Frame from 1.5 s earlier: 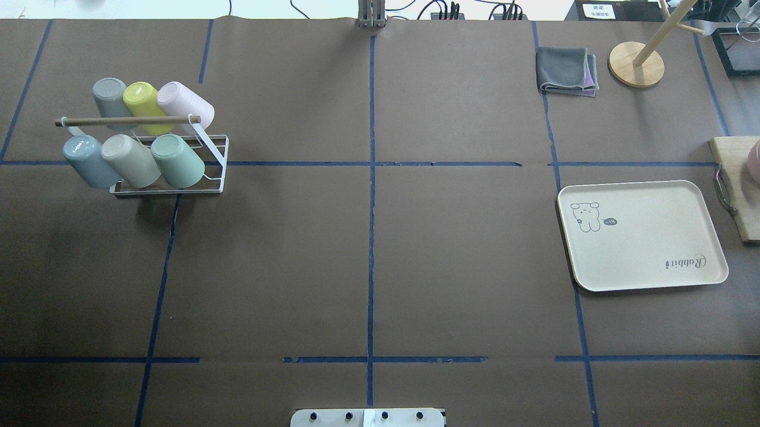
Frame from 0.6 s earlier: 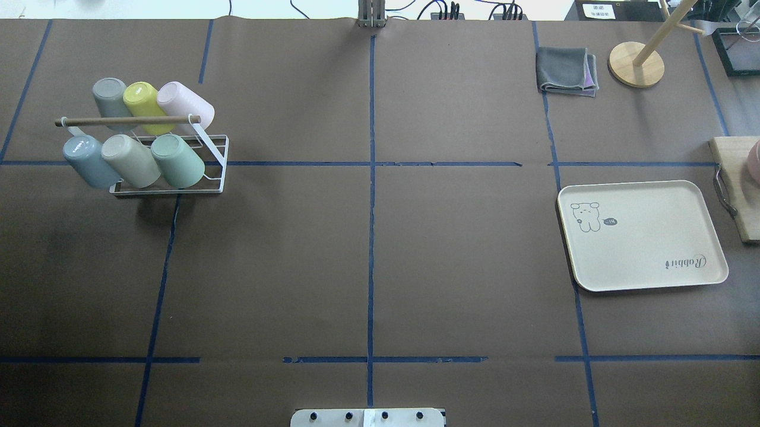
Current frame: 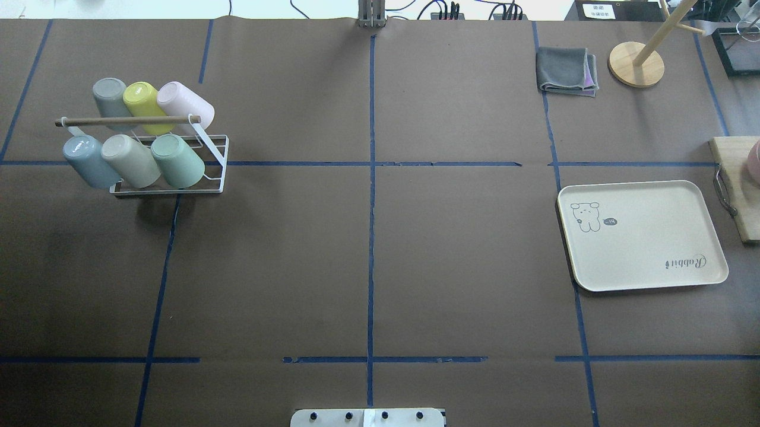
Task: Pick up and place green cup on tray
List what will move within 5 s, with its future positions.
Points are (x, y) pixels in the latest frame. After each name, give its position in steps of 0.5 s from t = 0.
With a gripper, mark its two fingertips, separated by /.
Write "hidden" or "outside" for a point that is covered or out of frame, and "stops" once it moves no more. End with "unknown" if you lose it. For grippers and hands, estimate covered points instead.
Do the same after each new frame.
robot's right gripper: outside outside outside (751, 185)/outside (719, 207)/(759, 209) (706, 219)/(745, 220) (699, 227)/(737, 228) (700, 233)/(732, 234) (702, 236)/(732, 237) (709, 238)/(722, 238) (713, 237)/(717, 237)

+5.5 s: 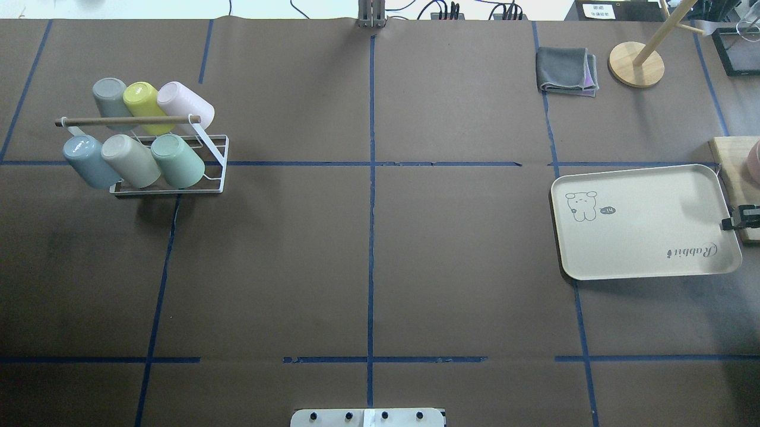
cream rabbit tray: (645, 222) (600, 194) (556, 166) (492, 166) (411, 199) (380, 232) (371, 243) stops
robot's right gripper: (726, 224)/(728, 224) (725, 201)/(727, 201) (666, 168)/(668, 169) (564, 179)/(566, 179) (490, 212)/(492, 213) (456, 241)/(458, 241) (448, 250)/(450, 250) (437, 246)/(463, 250) (444, 224)/(483, 232) (478, 187)/(518, 199) (551, 155)/(592, 166)

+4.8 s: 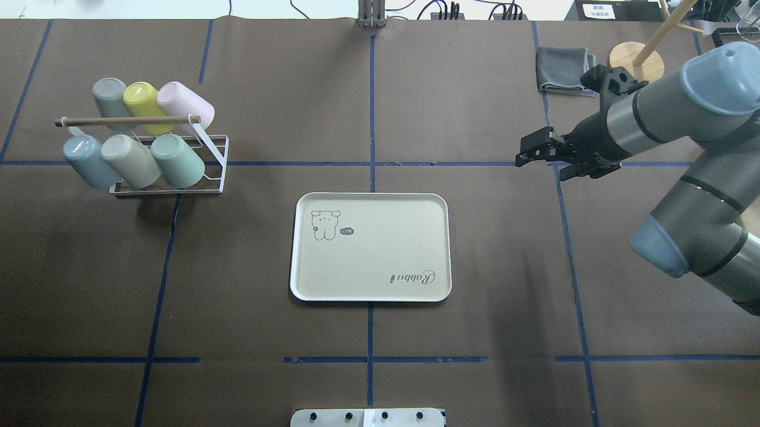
robot's left gripper: outside outside outside outside (41, 81)/(51, 145) (92, 90)/(69, 145) (145, 109)/(100, 148) (181, 145)/(135, 175) (198, 156)/(152, 180) stops
robot's right gripper: (517, 164)/(557, 176) (590, 156)/(632, 164) (653, 164)/(696, 164) (676, 171)/(721, 169) (701, 176)/(747, 170) (711, 182)/(758, 176) stops

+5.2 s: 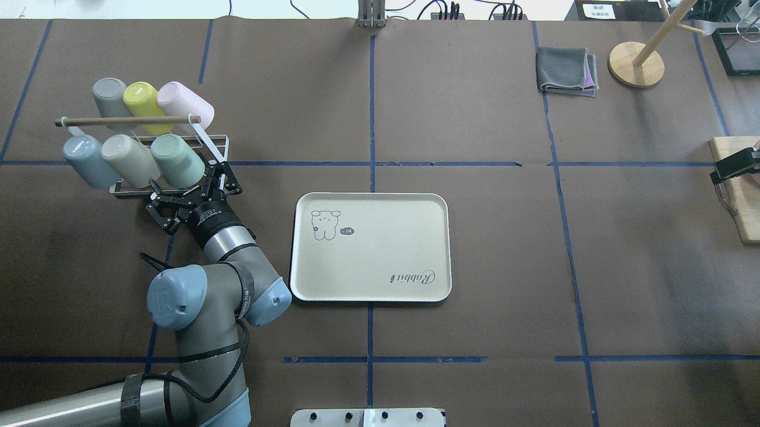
robot's left gripper: (198, 156)/(155, 181) (195, 150)/(152, 174) (191, 144)/(148, 168) (190, 143)/(147, 167) (191, 147)/(149, 170) (192, 148)/(150, 171) (188, 147)/(150, 168) (183, 144)/(151, 162) (182, 142)/(151, 159) stops

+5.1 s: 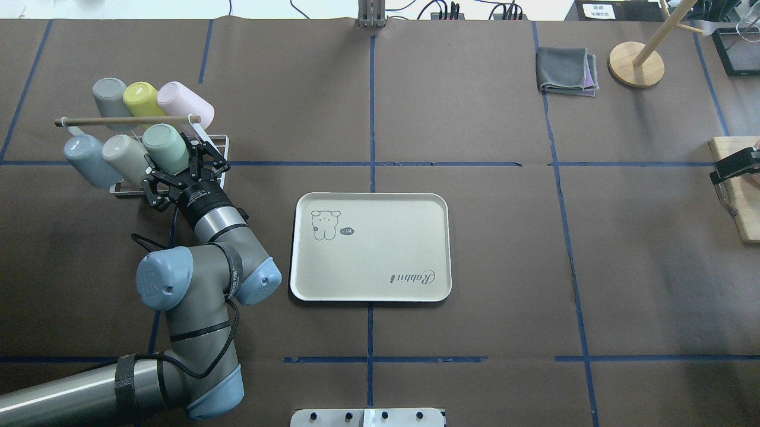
green cup: (167, 151) (162, 145) (150, 129) (130, 102) (142, 90) (177, 108) (236, 124) (292, 137) (316, 155) (323, 170) (335, 184)
robot's left gripper: (181, 137)/(149, 155) (178, 133)/(146, 152) (167, 115)/(133, 136) (149, 84)/(114, 109) (149, 63)/(131, 102) (180, 89)/(188, 131) (217, 109)/(241, 146) (280, 126)/(309, 155) (304, 147)/(334, 170) (314, 161)/(343, 182) (329, 178)/(355, 198)

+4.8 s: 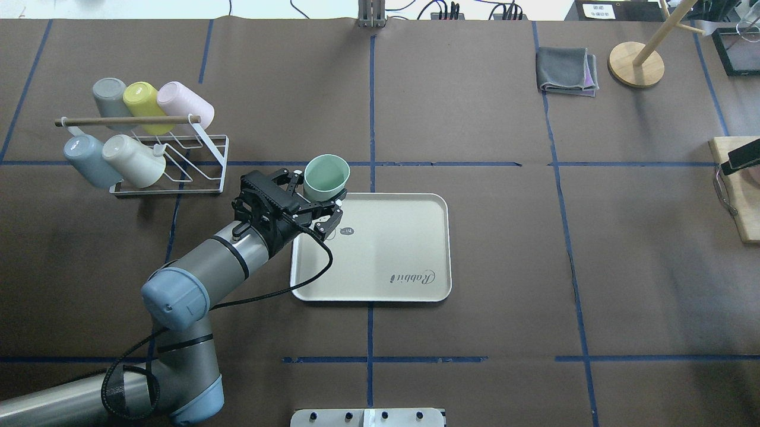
green cup: (325, 179) (347, 190) (366, 200) (374, 208) (375, 213) (374, 216) stops
robot's left gripper: (318, 171)/(345, 192) (344, 184)/(370, 205) (358, 192)/(384, 212) (367, 200)/(393, 221) (366, 205)/(391, 225) (367, 207)/(392, 228) (362, 207)/(393, 232) (363, 204)/(397, 232) (377, 177)/(416, 211) (325, 105)/(367, 141) (201, 56)/(245, 86)
robot's right gripper: (726, 170)/outside (728, 171)/outside (729, 173)/outside (728, 173)/outside (729, 173)/outside (729, 173)/outside (729, 173)/outside (729, 173)/outside (729, 171)/outside (745, 157)/outside (750, 148)/outside

